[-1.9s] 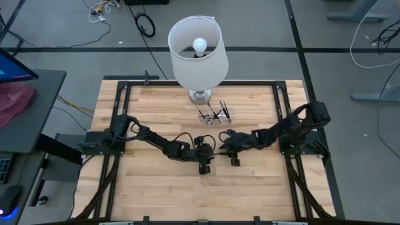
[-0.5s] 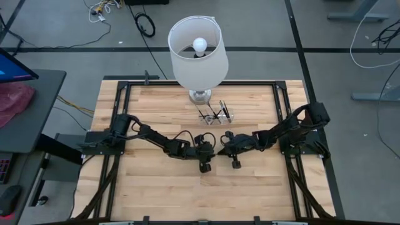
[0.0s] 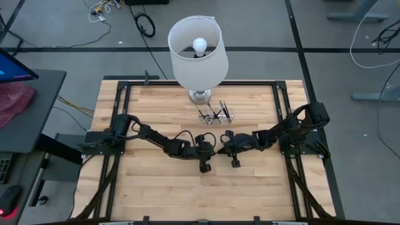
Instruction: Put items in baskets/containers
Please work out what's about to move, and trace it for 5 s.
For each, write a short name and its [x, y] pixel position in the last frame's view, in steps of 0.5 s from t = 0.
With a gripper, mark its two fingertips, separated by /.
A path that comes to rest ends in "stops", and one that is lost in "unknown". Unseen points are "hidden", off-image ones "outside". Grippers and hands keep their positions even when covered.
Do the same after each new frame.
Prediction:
black makeup brush: [219, 153] [207, 143] [175, 127] [191, 139] [194, 142] [194, 143] [194, 144] [195, 144] [198, 136] [207, 112] [207, 114]
robot's left gripper: [212, 151]/[213, 152] [200, 143]/[200, 144] [169, 130]/[169, 131] [183, 143]/[183, 143] [188, 147]/[188, 147] [189, 147]/[189, 148] [189, 148]/[189, 148] [189, 148]/[189, 149] [186, 139]/[188, 144] [185, 135]/[187, 142] [186, 132]/[189, 138]
robot's right gripper: [218, 154]/[218, 153] [215, 151]/[215, 145] [220, 151]/[219, 145] [196, 140]/[196, 135] [192, 146]/[191, 140] [193, 149]/[191, 143] [195, 149]/[193, 144] [194, 145]/[193, 145] [192, 139]/[192, 139] [207, 108]/[207, 108] [208, 111]/[209, 109]

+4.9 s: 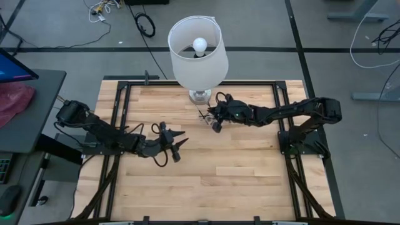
robot's left gripper: [185, 132]/[188, 138] [186, 132]/[189, 138] [167, 119]/[171, 125] [158, 134]/[158, 141] [158, 116]/[159, 121] [155, 117]/[157, 122] stops
robot's right gripper: [207, 110]/[208, 109] [206, 112]/[209, 107] [222, 120]/[223, 114] [243, 128]/[243, 124] [254, 125]/[254, 121] [252, 129]/[252, 125] stops

